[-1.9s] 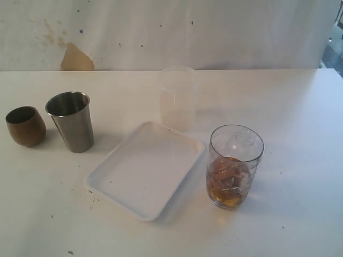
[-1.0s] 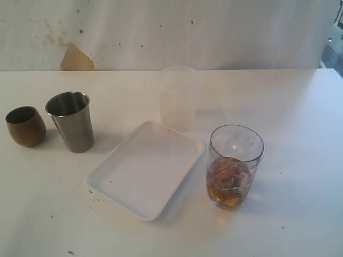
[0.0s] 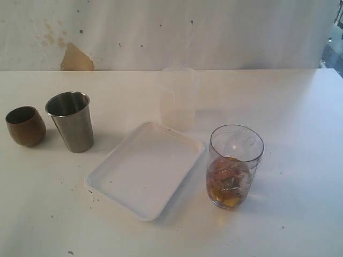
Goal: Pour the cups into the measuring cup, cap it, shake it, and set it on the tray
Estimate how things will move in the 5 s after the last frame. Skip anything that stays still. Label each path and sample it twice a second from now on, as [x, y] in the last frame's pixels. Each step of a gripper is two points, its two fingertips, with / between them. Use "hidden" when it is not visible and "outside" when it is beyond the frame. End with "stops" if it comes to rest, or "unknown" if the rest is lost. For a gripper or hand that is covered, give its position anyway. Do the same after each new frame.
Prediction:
clear domed shaker lid: [244, 150] [244, 150] [244, 150] [244, 150] [244, 150] [244, 150] [244, 150] [244, 150] [257, 152] [280, 115] [264, 115]
robot's right gripper: outside outside outside outside [294, 95]/[301, 96] [248, 112]/[275, 113] [232, 119]/[257, 119] [230, 137]/[255, 137] [246, 134]/[265, 131] [271, 94]/[296, 90] [255, 60]/[283, 62]

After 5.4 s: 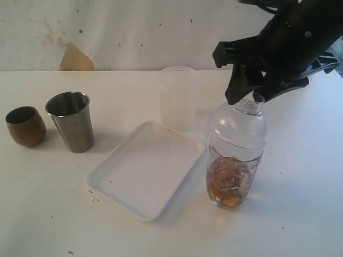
clear domed shaker lid: [239, 126] [264, 135] [247, 130] [240, 132] [238, 130] [255, 125] [244, 132] [238, 132] [241, 136] [239, 135] [237, 135]
robot's right gripper: [227, 98]/[253, 98] [247, 107]/[273, 105] [234, 102]/[260, 101] [230, 105]/[256, 104] [227, 103]/[252, 103] [237, 98]/[262, 94] [227, 107]/[252, 99] [219, 107]/[244, 101] [224, 107]/[250, 101] [224, 107]/[249, 101] [223, 110]/[248, 103]

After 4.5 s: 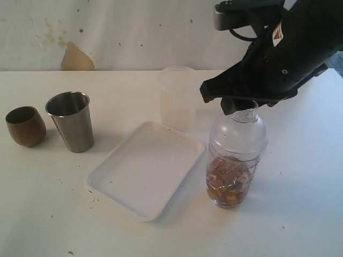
robot's right gripper: [224, 107]/[249, 101] [223, 110]/[248, 103] [224, 116]/[248, 108] [218, 112]/[252, 102] [237, 94]/[237, 94] [235, 106]/[235, 106] [233, 115]/[233, 115] [231, 96]/[232, 96] [232, 114]/[232, 114] [207, 77]/[262, 57] [212, 100]/[270, 79]

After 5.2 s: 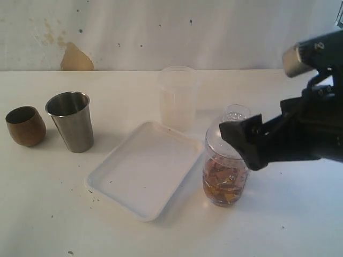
clear measuring shaker cup: [230, 166] [230, 166] [230, 166] [229, 165] [228, 164] [227, 163] [231, 160] [214, 136] [242, 107] [242, 98] [255, 91]
clear domed shaker lid: [233, 137] [233, 137] [233, 137] [232, 136] [231, 135] [230, 134] [235, 130] [216, 93] [249, 59] [249, 51] [260, 45]
robot's right gripper: [223, 129]/[280, 106] [227, 176]/[279, 154] [210, 187]/[256, 159] [204, 177]/[249, 157] [194, 167]/[237, 147] [195, 165]/[238, 146] [201, 160]/[238, 146] [215, 104]/[257, 99] [202, 103]/[243, 89] [216, 91]/[258, 85] [220, 86]/[262, 79]

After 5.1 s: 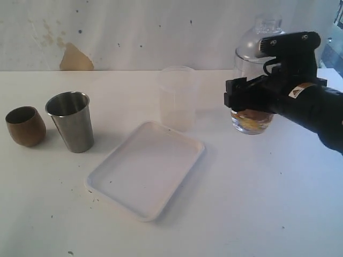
clear measuring shaker cup: [257, 90] [253, 78] [249, 67] [246, 60] [244, 60] [245, 59] [249, 50] [251, 46] [245, 41] [247, 35] [245, 33]
clear domed shaker lid: [263, 44] [247, 40] [232, 36] [220, 36] [218, 41] [215, 44] [213, 44] [213, 44] [206, 48] stops
robot's right gripper: [227, 85]/[268, 77] [231, 70]/[267, 57] [222, 70]/[248, 46] [225, 68]/[245, 37] [225, 66]/[243, 34] [226, 69]/[239, 36] [231, 62]/[237, 27] [234, 59]/[237, 23] [230, 56]/[228, 21] [232, 52]/[228, 17] [232, 49]/[227, 15]

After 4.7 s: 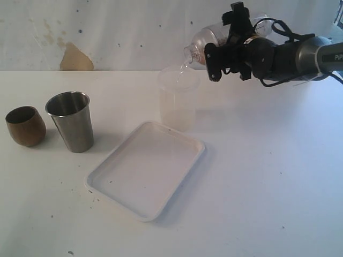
clear measuring shaker cup: [245, 34] [245, 32] [245, 29] [245, 28] [245, 26] [245, 25] [245, 25] [245, 25] [245, 25] [242, 22] [239, 20]
robot's right gripper: [232, 51]/[227, 17] [233, 49]/[227, 15] [234, 47]/[227, 14] [234, 45]/[226, 12] [234, 43]/[226, 11] [234, 43]/[226, 10] [234, 43]/[226, 10] [234, 43]/[226, 10] [234, 43]/[226, 10] [232, 42]/[221, 10] [229, 38]/[215, 9]

